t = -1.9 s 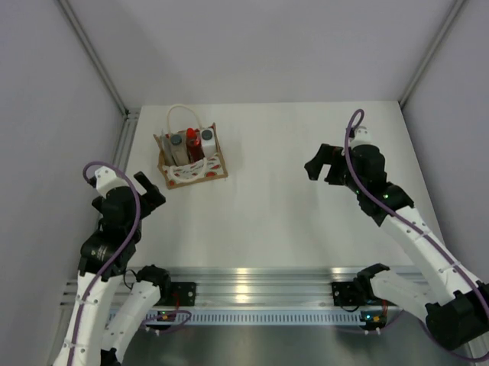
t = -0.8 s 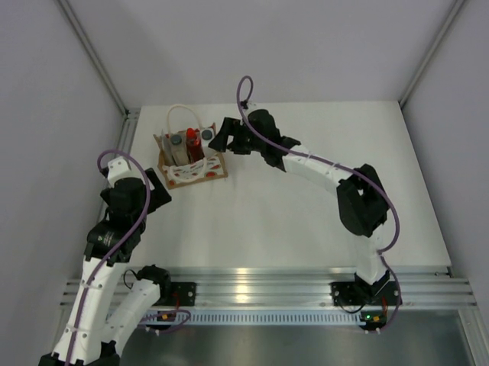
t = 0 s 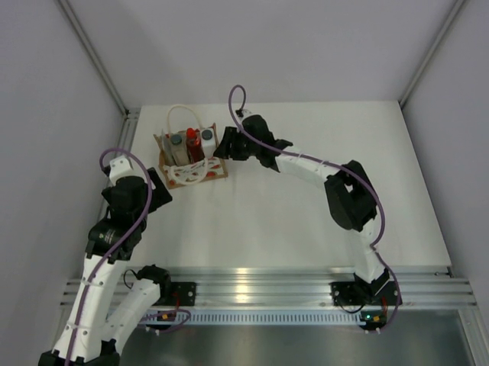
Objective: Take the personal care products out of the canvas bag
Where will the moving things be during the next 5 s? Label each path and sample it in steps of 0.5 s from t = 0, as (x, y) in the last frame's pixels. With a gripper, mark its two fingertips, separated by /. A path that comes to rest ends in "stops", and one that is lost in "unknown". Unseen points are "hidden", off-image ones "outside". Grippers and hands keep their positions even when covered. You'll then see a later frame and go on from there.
left gripper: (150, 170)/(170, 199) (152, 169)/(172, 198) (151, 169)/(171, 199) (148, 151)/(170, 181) (166, 127)/(184, 152) (180, 123)/(197, 146) (194, 131)/(213, 145) (198, 139)/(218, 147) (199, 142)/(219, 147) stops

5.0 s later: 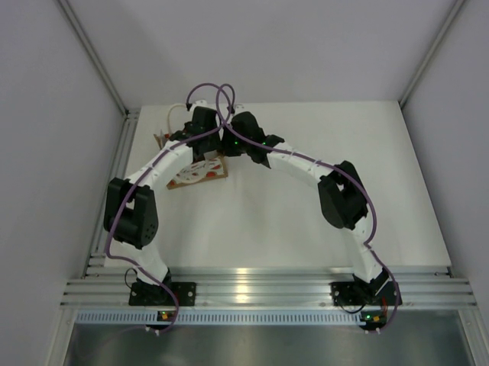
white bottle with dark cap: (209, 147) (209, 147) (209, 147) hidden (209, 146) (207, 145) (207, 143) (209, 159) (216, 190) (222, 200) (225, 207)
left gripper: (200, 144)/(219, 145) (201, 145)/(218, 145) (201, 146)/(218, 144) (201, 144)/(218, 142) (199, 139)/(216, 137) (196, 131)/(213, 129) (192, 125)/(209, 122) (190, 142)/(208, 139) (201, 176)/(219, 175) (209, 194)/(228, 194) (213, 202)/(231, 203)

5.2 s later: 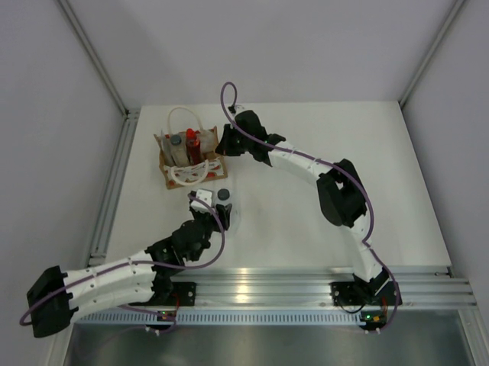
left gripper: (214, 204)/(232, 206) (213, 204)/(237, 208) (206, 201)/(241, 208) (202, 175)/(237, 180) (188, 143)/(222, 144) (180, 133)/(213, 131) (181, 137)/(213, 134) (184, 140)/(213, 137) (187, 143)/(211, 140) (190, 145)/(208, 142) (192, 146)/(206, 144)

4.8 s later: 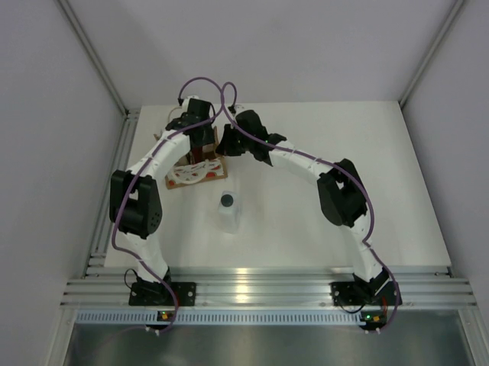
red bottle: (196, 150) (197, 150) (199, 150) (198, 147) (195, 142) (188, 168) (192, 204) (204, 213) (211, 208) stops
left gripper: (191, 146)/(206, 143) (193, 147)/(205, 144) (193, 147)/(206, 145) (191, 141)/(204, 139) (184, 131)/(198, 128) (174, 157)/(188, 150) (179, 195)/(195, 190) (194, 201)/(210, 200) (202, 197)/(217, 198) (196, 195)/(223, 197) (188, 180)/(224, 186)

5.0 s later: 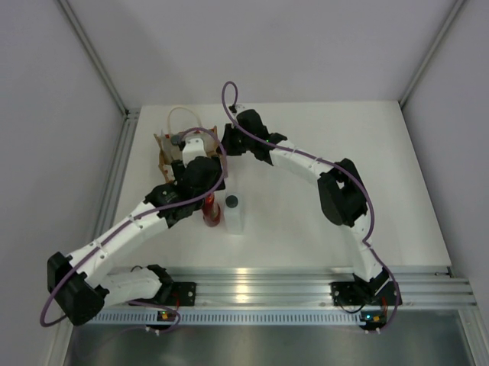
clear bottle with dark cap: (180, 153) (180, 153) (180, 153) (180, 153) (180, 153) (181, 153) (183, 153) (185, 153) (194, 152) (195, 145) (189, 124)
left gripper: (187, 179)/(224, 185) (167, 138)/(197, 138) (167, 132)/(192, 127) (168, 136)/(192, 132) (170, 143)/(193, 138) (171, 146)/(195, 141) (172, 150)/(196, 145) (175, 152)/(196, 147) (184, 151)/(203, 148) (184, 140)/(203, 136) (175, 124)/(192, 121)

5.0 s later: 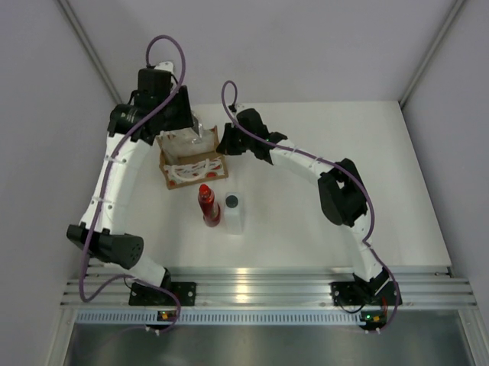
clear bottle with dark cap: (189, 124) (211, 150) (250, 190) (270, 234) (273, 245) stops
left gripper: (175, 124)/(192, 120) (198, 153)/(208, 137) (240, 194)/(250, 178) (267, 244)/(277, 229) (271, 252)/(278, 232) (282, 256)/(270, 221) (263, 222)/(243, 181) (220, 161)/(200, 137) (189, 132)/(167, 134) (184, 137)/(162, 141) (185, 143)/(160, 147)

